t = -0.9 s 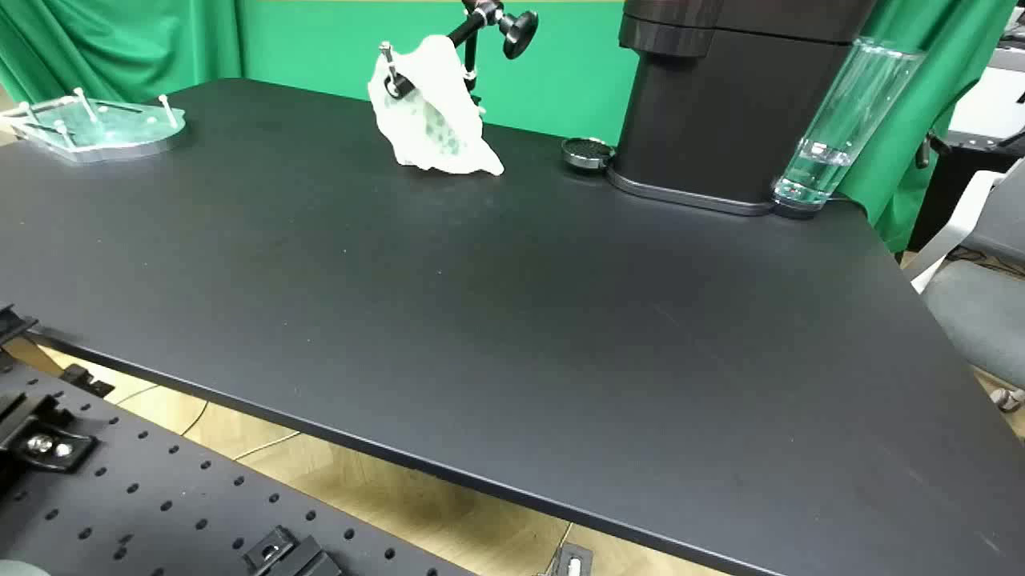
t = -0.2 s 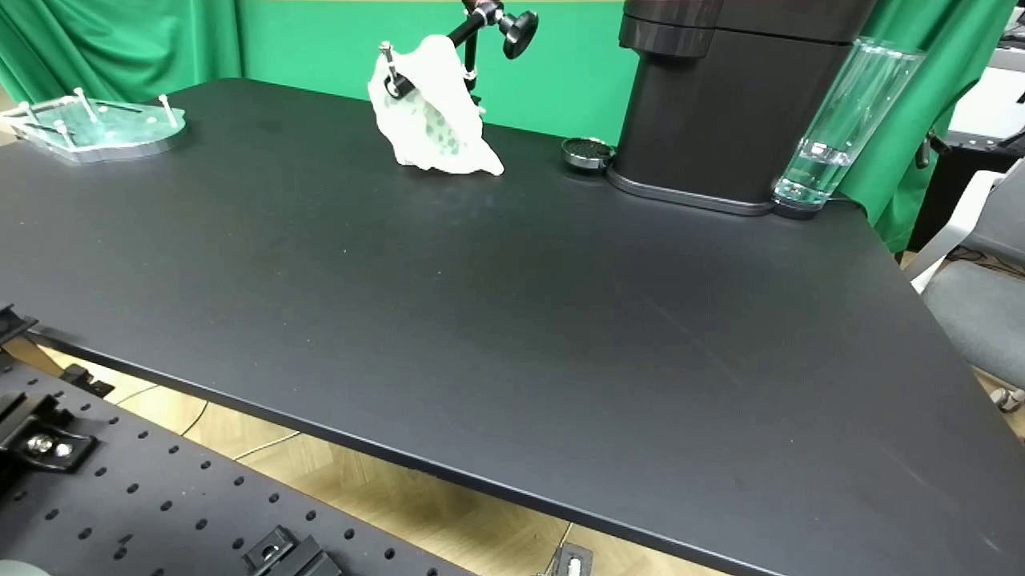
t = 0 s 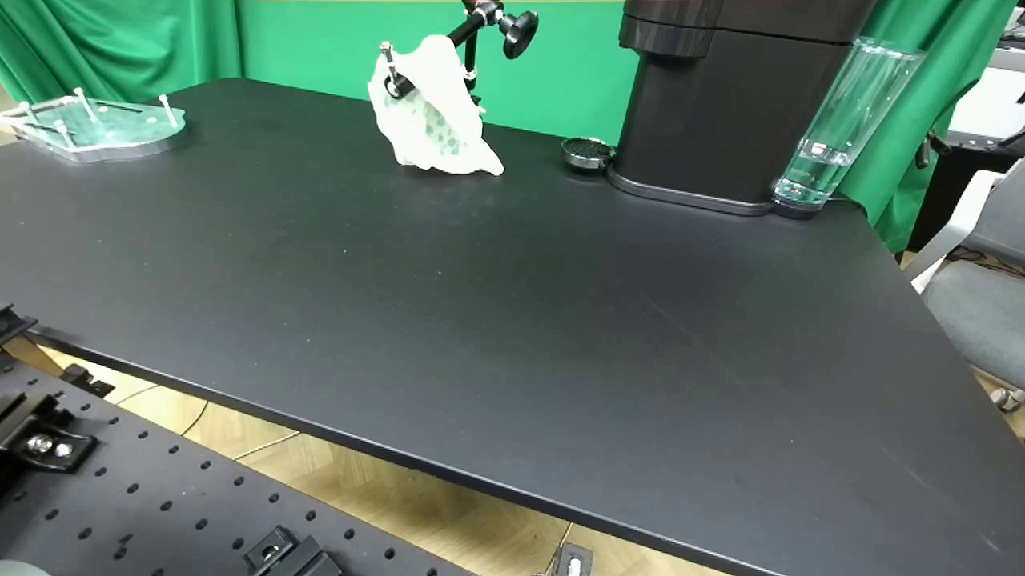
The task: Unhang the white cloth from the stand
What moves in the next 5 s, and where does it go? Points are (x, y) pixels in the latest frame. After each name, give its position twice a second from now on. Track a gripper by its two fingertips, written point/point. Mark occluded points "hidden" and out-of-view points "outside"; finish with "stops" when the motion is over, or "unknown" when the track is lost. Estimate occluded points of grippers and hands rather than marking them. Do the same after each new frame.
black two-finger gripper: outside outside outside outside outside outside (394, 32)/(456, 10) (419, 44)/(477, 21) (427, 81)/(480, 53) (426, 93)/(471, 67) (435, 94)/(461, 78)

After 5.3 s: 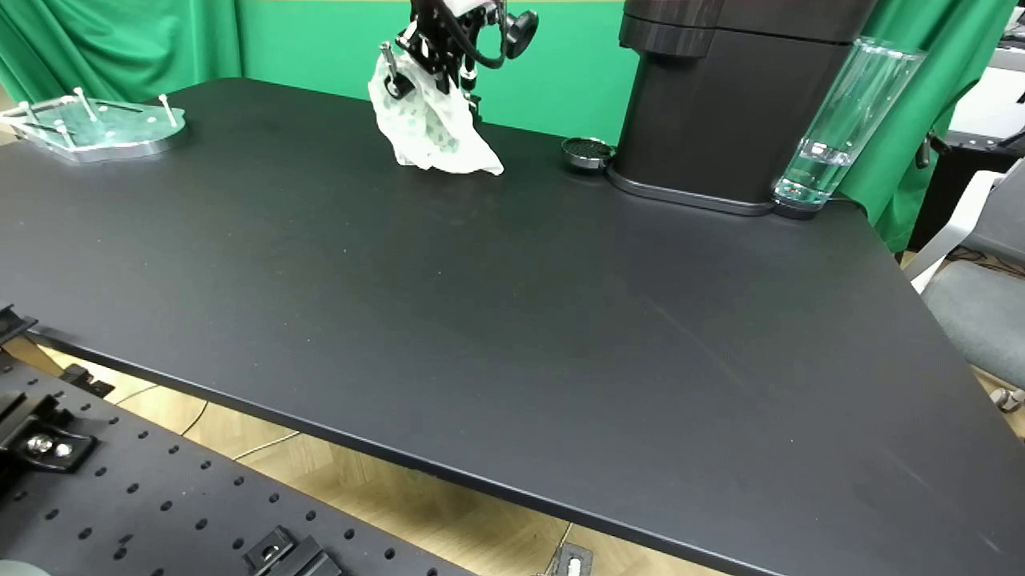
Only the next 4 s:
white cloth: (429, 115) (429, 117) (420, 114) (410, 110) (400, 107) (398, 197) (421, 197) (432, 210) (437, 240)
black two-finger gripper: (444, 93)/(455, 85) (444, 93)/(450, 88) (426, 90)/(434, 86) (407, 86)/(417, 85) (388, 83)/(400, 83) (406, 115)/(417, 115) (427, 117)/(438, 117) (412, 116)/(454, 115) (376, 120)/(469, 116)

